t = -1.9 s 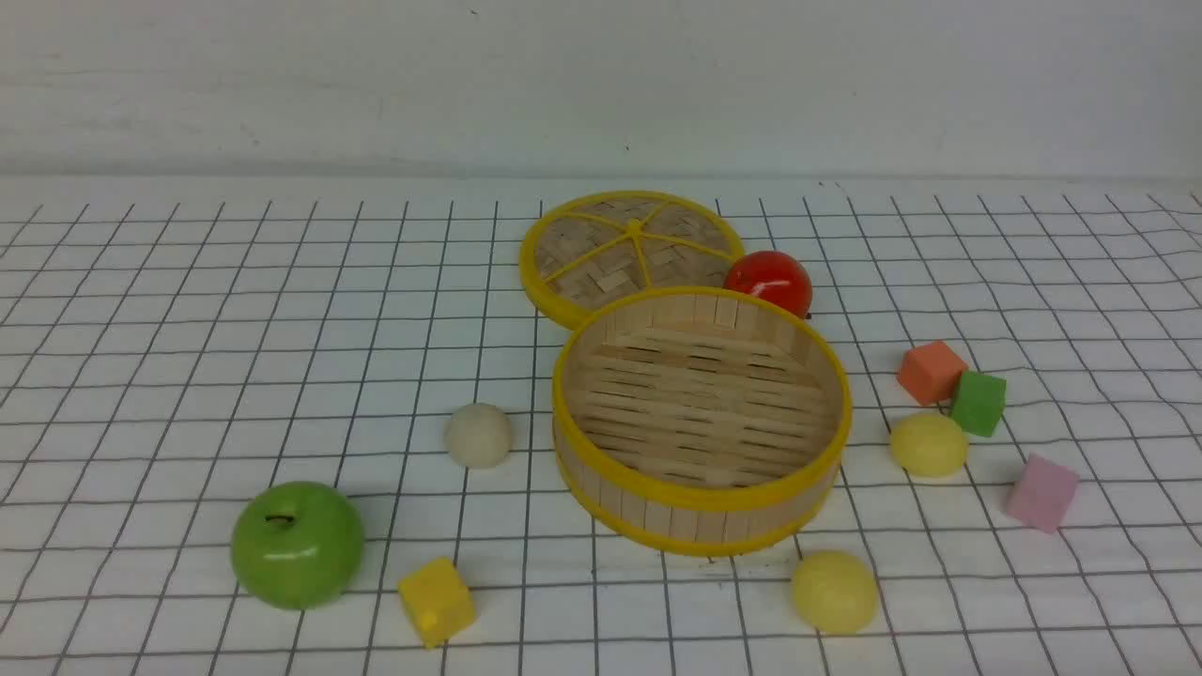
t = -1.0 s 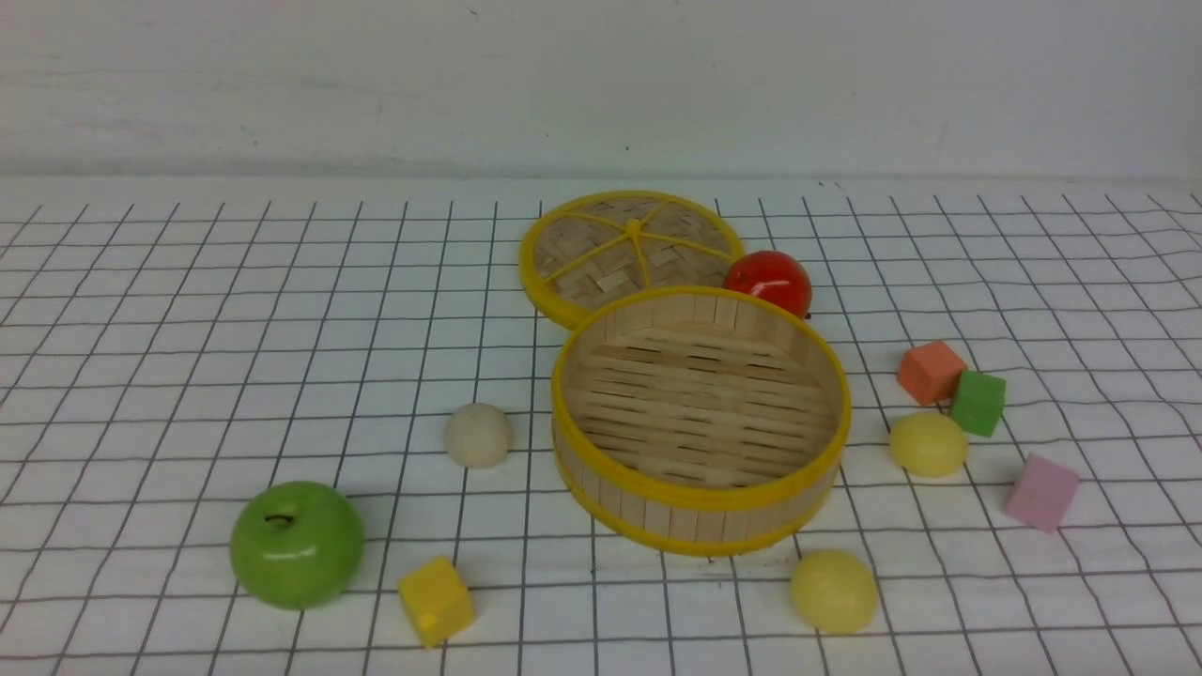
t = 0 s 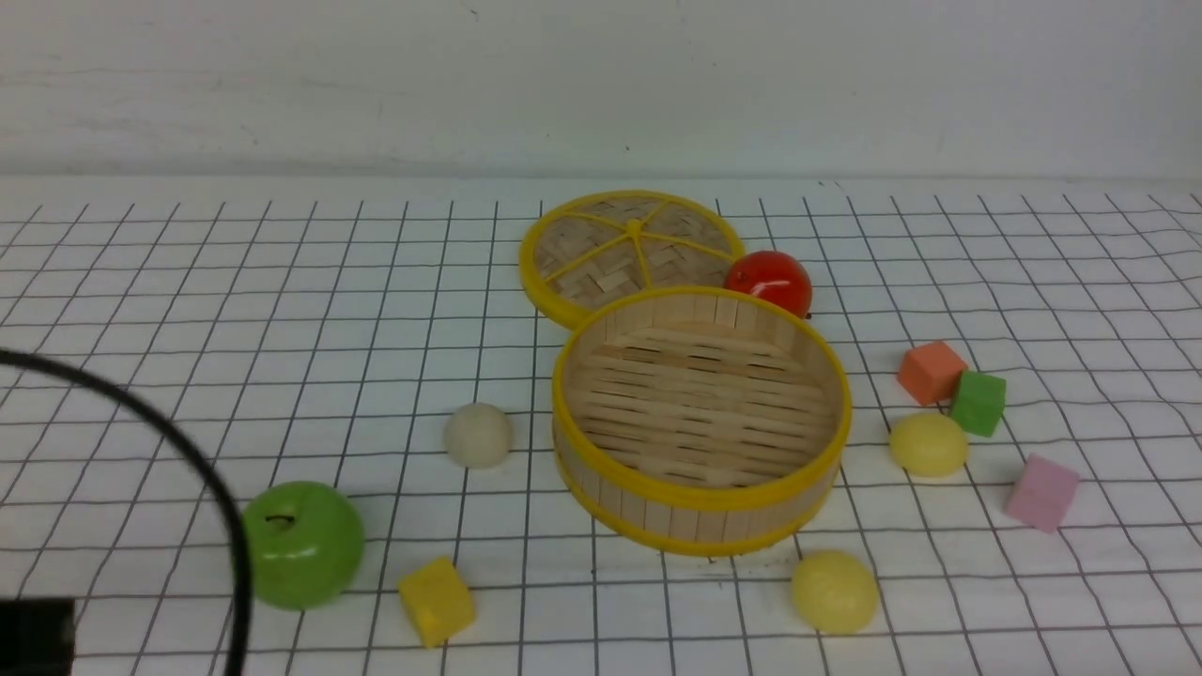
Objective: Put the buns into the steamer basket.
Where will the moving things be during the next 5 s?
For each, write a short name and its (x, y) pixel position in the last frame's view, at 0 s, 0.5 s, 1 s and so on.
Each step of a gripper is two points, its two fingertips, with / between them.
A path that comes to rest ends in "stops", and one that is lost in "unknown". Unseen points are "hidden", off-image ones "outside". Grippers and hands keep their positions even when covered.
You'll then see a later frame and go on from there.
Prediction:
white bun: (479, 434) (479, 434) (479, 434) (479, 433) (481, 431) (475, 433) (476, 434) (478, 434) (492, 433) (548, 427) (603, 421)
robot's left gripper: (73, 617)/(73, 617) (420, 474)/(420, 474) (470, 385)/(511, 386) (474, 401)/(513, 403) (479, 391)/(510, 394) (490, 397)/(497, 398) (486, 387)/(486, 387) (483, 372)/(489, 372) (483, 395)/(525, 398) (499, 400)/(500, 401) (650, 337)/(652, 338)

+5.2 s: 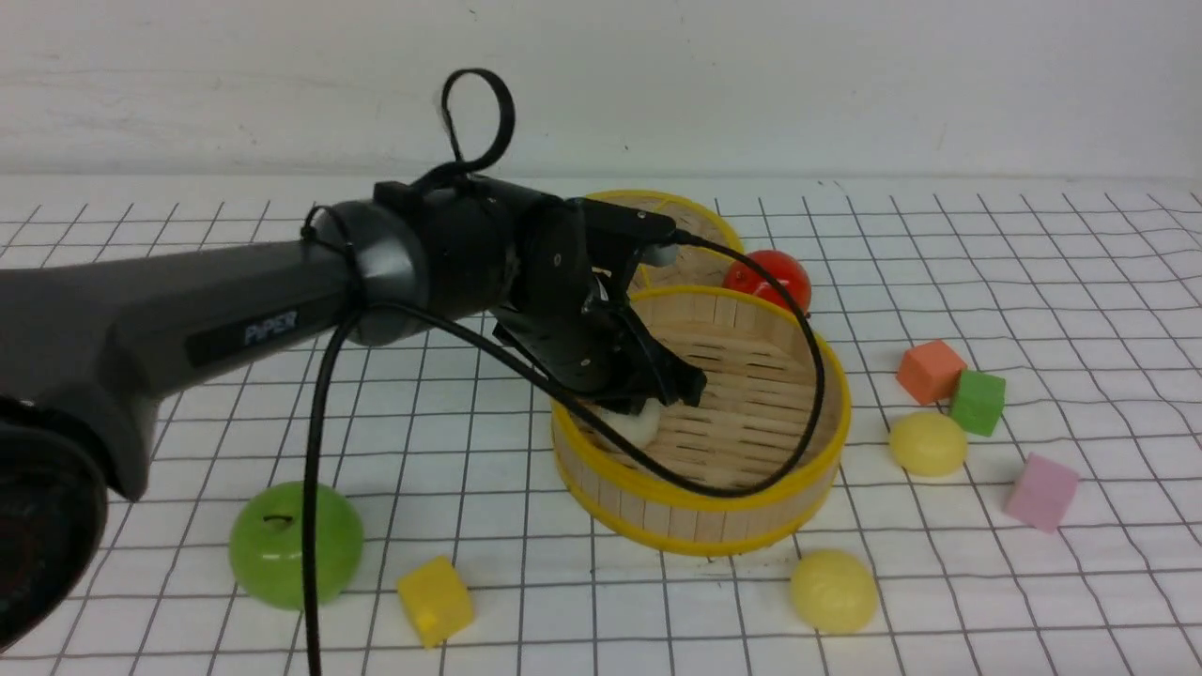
yellow bun: (834, 591) (834, 591) (834, 591) (834, 591) (834, 591) (834, 591) (833, 591) (815, 532) (772, 385) (759, 404) (746, 423)
robot's left gripper: (647, 378)/(664, 383) (617, 288)/(683, 300) (393, 237)/(393, 237) (168, 572)/(168, 572) outside outside stops
robot's right gripper: outside outside outside outside (1054, 587)/(1056, 587) (850, 565)/(876, 558) (800, 578)/(844, 567) (825, 576)/(830, 575) (766, 362)/(770, 362) (719, 400)/(775, 387) (944, 391)/(996, 387)

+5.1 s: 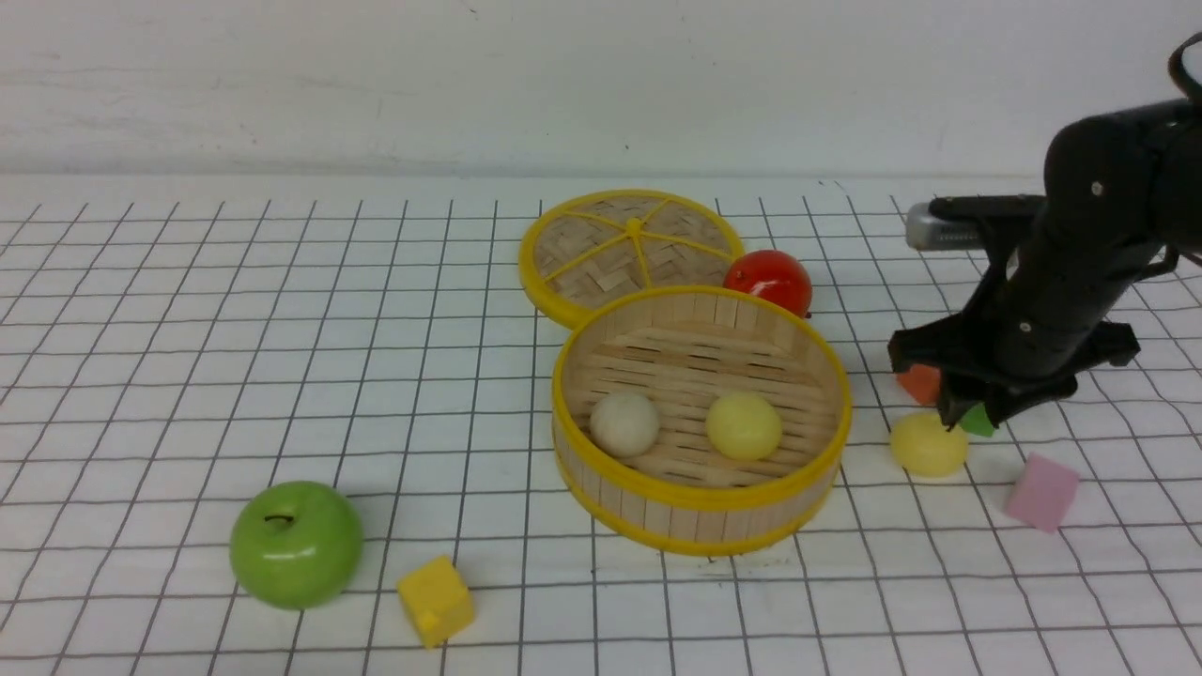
yellow bun: (928, 443) (928, 443) (928, 443) (828, 379) (729, 315) (695, 338) (691, 347) stops
robot's right gripper: (938, 413)/(982, 411) (911, 414)/(949, 413) (909, 427)/(939, 426) (940, 399)/(941, 399) (744, 292)/(746, 292) (684, 323)/(729, 315) (911, 336)/(929, 333) (1132, 588)/(1135, 587) outside outside outside

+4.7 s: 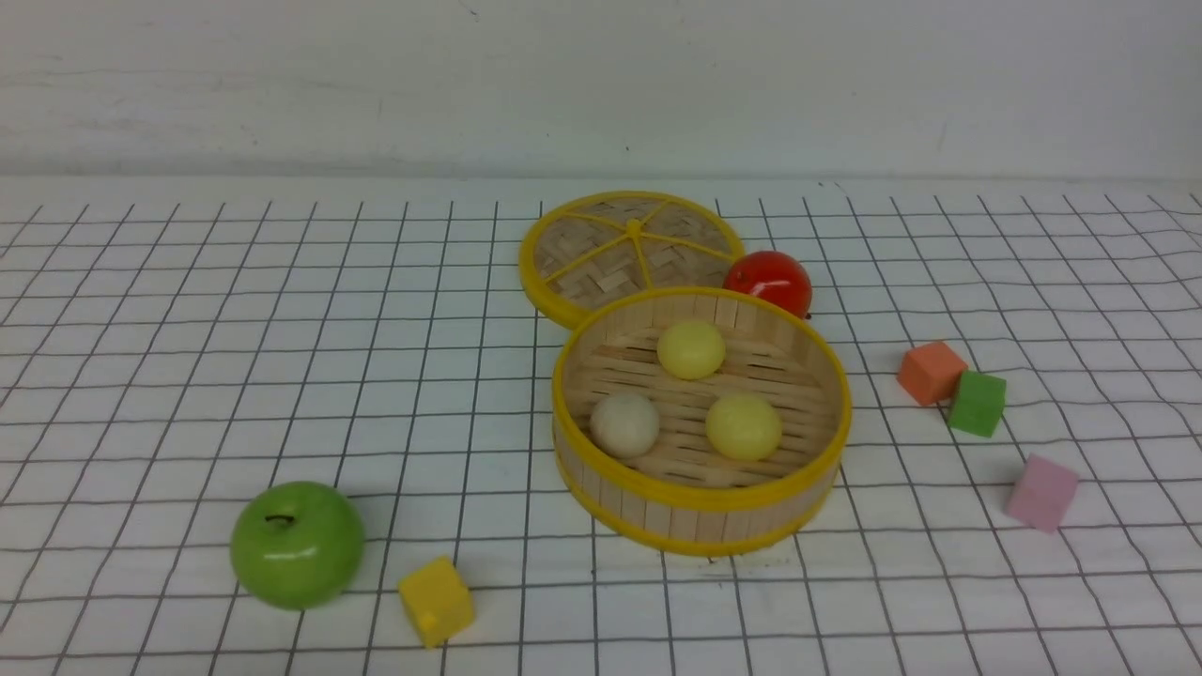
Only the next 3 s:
robot's left gripper: outside outside (59, 590)/(76, 593) outside stops

